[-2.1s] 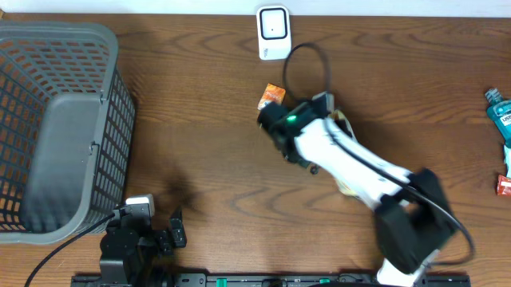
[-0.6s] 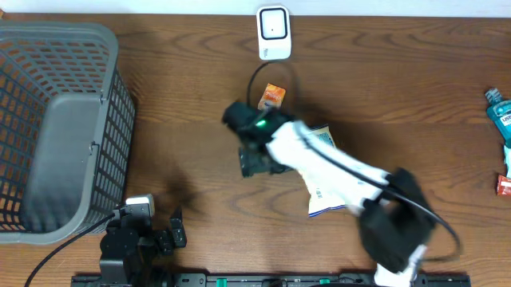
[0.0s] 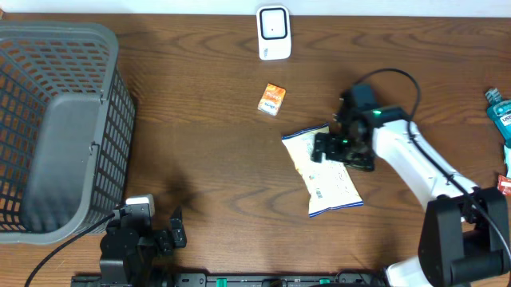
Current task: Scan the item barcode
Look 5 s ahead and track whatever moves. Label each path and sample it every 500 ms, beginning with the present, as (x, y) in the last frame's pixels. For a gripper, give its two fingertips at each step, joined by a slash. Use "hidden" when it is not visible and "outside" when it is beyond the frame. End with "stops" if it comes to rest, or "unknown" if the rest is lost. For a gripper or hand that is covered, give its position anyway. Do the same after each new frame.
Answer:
white snack bag with blue edges: (322, 169) (322, 169) (315, 168) (297, 165) (313, 161) (331, 161) (329, 174) (329, 187) (328, 197) (325, 159) (315, 151)
robot's right gripper: (312, 156)/(347, 164) (323, 168)/(353, 177) (318, 162)/(340, 175) (311, 174)/(311, 174) (325, 175)/(325, 175) (335, 161)/(354, 166) (336, 156)/(368, 168) (341, 151)/(344, 153) (341, 173)/(341, 173) (351, 136)/(351, 136) (321, 134)/(345, 145)

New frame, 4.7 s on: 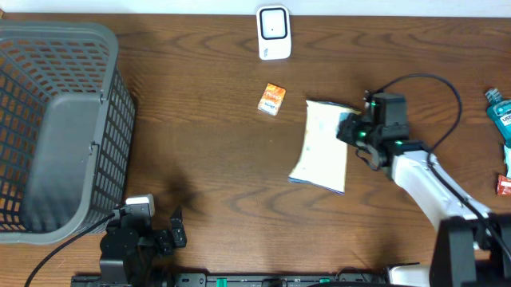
white snack bag with blue edges: (324, 146) (311, 153) (311, 153) (323, 154) (339, 154) (340, 123) (320, 62) (303, 13) (286, 11) (282, 11) (352, 21)
robot's right gripper: (342, 124)/(342, 124) (318, 132)/(349, 145) (305, 144)/(337, 151) (326, 149)/(326, 149) (348, 133)/(348, 133) (357, 108)/(357, 108) (331, 12)/(331, 12) outside outside outside outside

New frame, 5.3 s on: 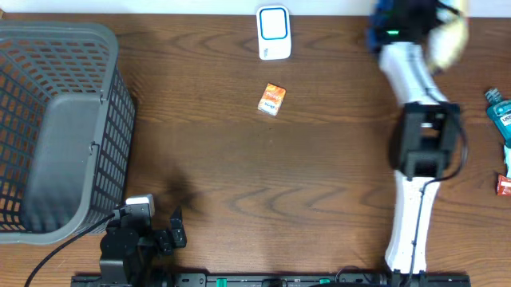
white snack bag with blue edges: (445, 34) (473, 85) (466, 100) stops
small orange tissue pack: (271, 99) (271, 99) (271, 99) (271, 99) (271, 99) (271, 99) (271, 99) (274, 101) (287, 111) (294, 121) (294, 122)
robot's right gripper: (468, 19)/(468, 19) (491, 82)/outside (490, 27)/outside (363, 51)/(402, 69) (292, 89)/(328, 97) (267, 82)/(297, 65) (265, 95)/(285, 80) (277, 92)/(280, 90) (298, 106)/(305, 106) (289, 104)/(320, 101) (297, 111)/(313, 104)

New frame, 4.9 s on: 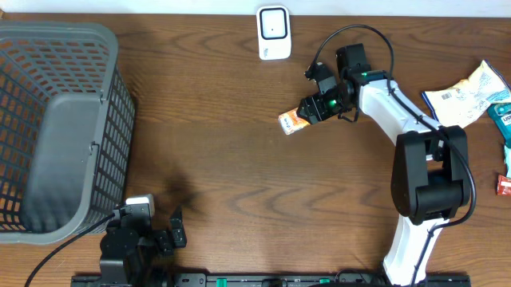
small orange tissue pack: (295, 122) (293, 121) (290, 141) (287, 167) (283, 192) (283, 135) (283, 77) (277, 25) (273, 14) (270, 7) hidden
robot's right gripper: (298, 112)/(317, 104) (294, 115)/(300, 112) (303, 130)/(303, 130) (306, 166)/(307, 166) (289, 187)/(289, 187) (323, 121)/(323, 121) (290, 51)/(290, 51) (288, 19)/(288, 19) (281, 6)/(281, 6) (285, 4)/(285, 4) (369, 25)/(369, 25)

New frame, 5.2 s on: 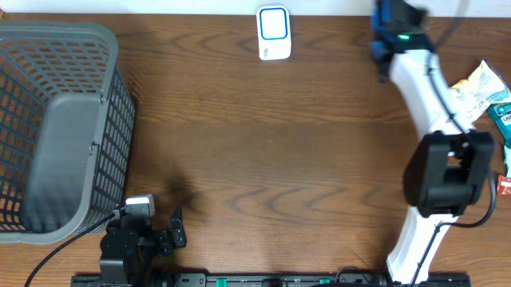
small orange tissue pack: hidden (444, 130) hidden (471, 161) stops
robot's right gripper: (426, 58)/(426, 58) (475, 146)/(475, 146) (480, 113)/(503, 146) (478, 79)/outside (478, 128)/outside (461, 128)/(503, 159) (400, 142)/(442, 145) (387, 152)/(424, 156) (378, 159)/(417, 165) stops

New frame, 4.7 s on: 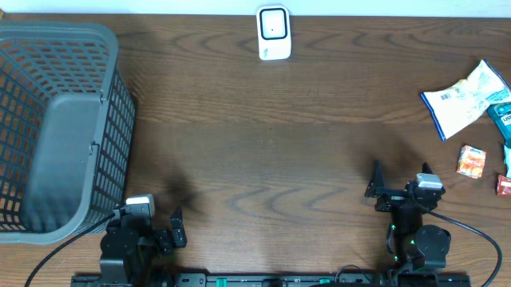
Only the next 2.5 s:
robot's left gripper: (137, 209)/(179, 208) (136, 209)/(179, 207) (132, 165)/(176, 164) stops

